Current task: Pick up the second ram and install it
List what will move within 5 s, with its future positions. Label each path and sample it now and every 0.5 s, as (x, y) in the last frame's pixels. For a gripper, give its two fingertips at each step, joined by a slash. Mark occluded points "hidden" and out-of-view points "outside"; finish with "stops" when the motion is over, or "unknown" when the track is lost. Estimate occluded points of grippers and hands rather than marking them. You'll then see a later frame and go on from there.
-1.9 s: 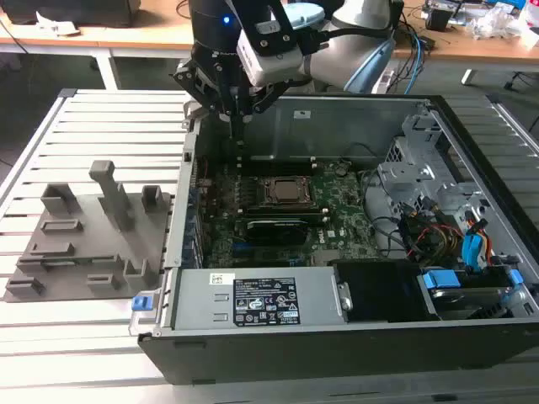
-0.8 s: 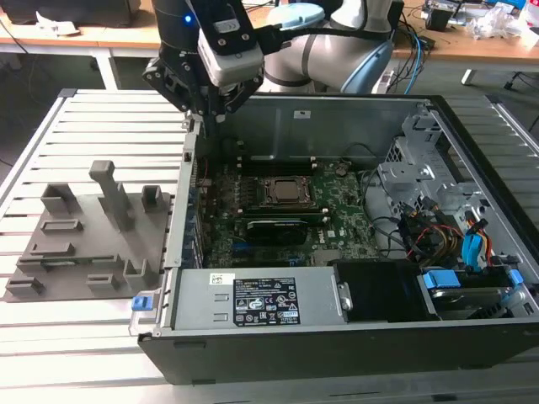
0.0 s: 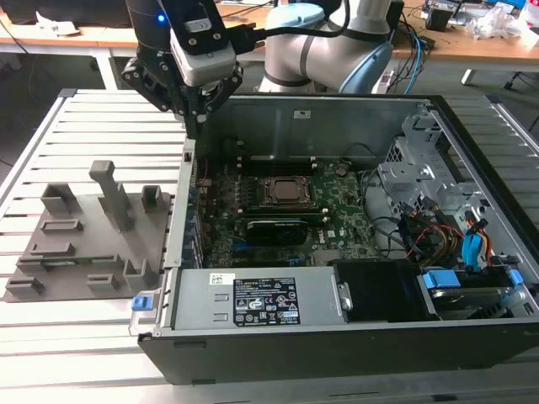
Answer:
robot gripper: (190, 138)/(197, 138) (180, 138)/(186, 138) (169, 138)/(176, 138) (161, 138)/(168, 138) (149, 138)/(156, 138) (134, 138)/(141, 138) (119, 138)/(126, 138) (104, 138)/(112, 138) (90, 138)/(98, 138) (77, 139)/(85, 139) (64, 139)/(72, 139)

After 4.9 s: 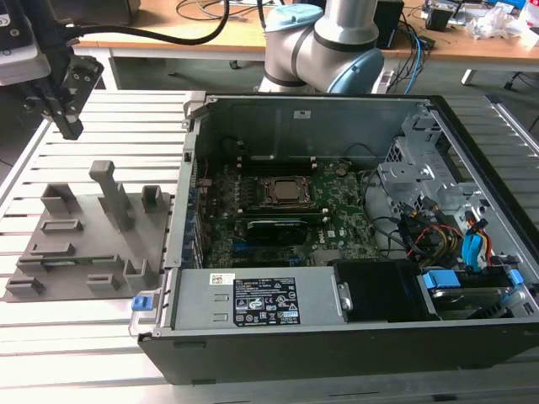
robot gripper: (67, 139)/(75, 139) (51, 139)/(58, 139) (37, 139)/(45, 139) (26, 139)/(34, 139) (24, 142)/(31, 142) (21, 144)/(29, 144) (19, 147)/(26, 147) (19, 151)/(26, 151) (20, 155)/(28, 155) stops

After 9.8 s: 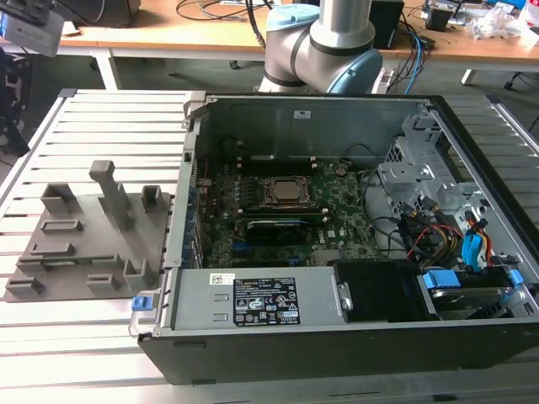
robot gripper: (19, 156)/(24, 151) (18, 156)/(23, 151) (16, 156)/(21, 151) (16, 157)/(21, 151) (15, 157)/(20, 152) (15, 157)/(20, 152) (16, 157)/(21, 152) (17, 157)/(22, 152) (16, 160)/(25, 151) (15, 163)/(28, 149) (18, 167)/(30, 153)

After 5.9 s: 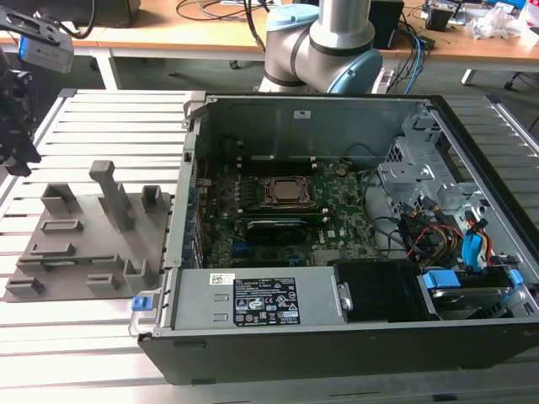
robot gripper: (24, 175)/(35, 161) (26, 179)/(37, 165) (29, 183)/(40, 169) (32, 188)/(43, 173) (35, 194)/(46, 180) (37, 200)/(49, 187) (40, 206)/(52, 194) (42, 212)/(53, 199) (44, 216)/(55, 202) (46, 220)/(56, 205) (48, 223)/(58, 209)

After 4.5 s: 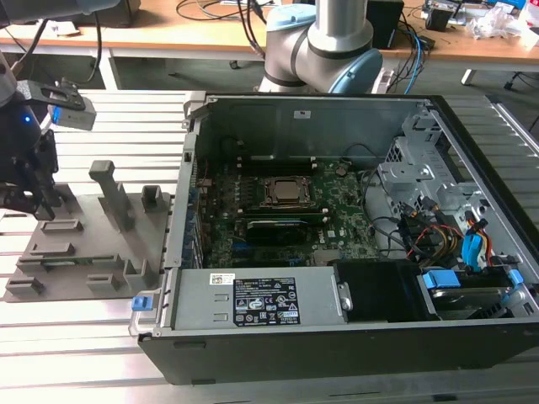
robot gripper: (46, 220)/(56, 205) (48, 223)/(58, 209) (50, 226)/(59, 213) (52, 230)/(61, 216) (54, 233)/(62, 220) (55, 241)/(64, 228) (57, 251)/(66, 237) (59, 260)/(67, 247) (61, 264)/(69, 251) (64, 266)/(71, 253) (67, 268)/(73, 256)

